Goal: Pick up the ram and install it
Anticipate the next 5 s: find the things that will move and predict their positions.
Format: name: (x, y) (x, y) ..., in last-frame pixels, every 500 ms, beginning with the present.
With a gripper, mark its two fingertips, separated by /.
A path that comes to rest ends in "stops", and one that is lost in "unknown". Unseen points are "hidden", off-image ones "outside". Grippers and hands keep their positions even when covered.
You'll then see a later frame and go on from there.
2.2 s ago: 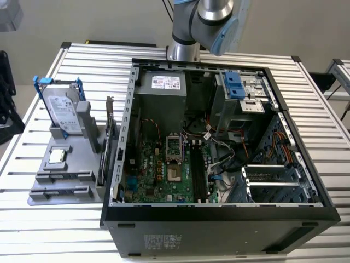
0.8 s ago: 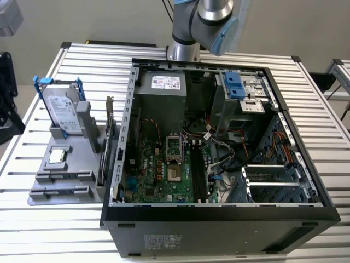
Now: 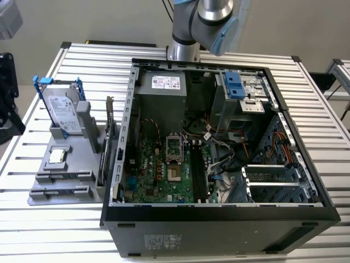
black two-finger gripper: (24, 130)/(22, 133) (25, 130)/(22, 134) (25, 130)/(22, 134) (25, 130)/(22, 134) (25, 129)/(22, 135) (25, 128)/(21, 135) (27, 124)/(19, 140) (28, 121)/(17, 143) (28, 122)/(17, 144) (29, 123)/(19, 145) (30, 124)/(19, 147)

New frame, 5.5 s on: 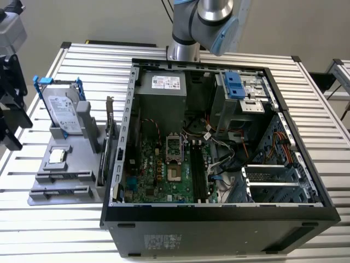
black two-finger gripper: (31, 126)/(20, 148) (31, 127)/(21, 149) (32, 128)/(22, 150) (33, 129)/(22, 152) (33, 131)/(23, 153) (34, 132)/(24, 155) (35, 133)/(25, 156) (36, 135)/(26, 157) (36, 136)/(27, 158) (37, 137)/(27, 160) (38, 139)/(29, 161)

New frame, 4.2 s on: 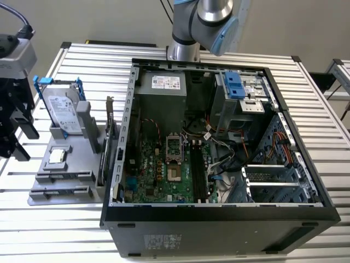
black two-finger gripper: (37, 136)/(27, 159) (37, 138)/(28, 160) (38, 140)/(29, 162) (39, 141)/(30, 163) (40, 142)/(30, 164) (41, 143)/(31, 165) (41, 145)/(32, 166) (42, 146)/(33, 167) (42, 147)/(34, 168) (43, 148)/(35, 170) (44, 149)/(36, 171)

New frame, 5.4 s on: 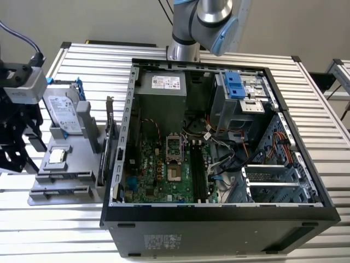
black two-finger gripper: (44, 150)/(36, 172) (45, 151)/(37, 173) (46, 152)/(37, 174) (46, 153)/(38, 175) (47, 154)/(39, 176) (48, 156)/(40, 177) (48, 157)/(41, 178) (49, 158)/(41, 179) (49, 159)/(42, 180) stops

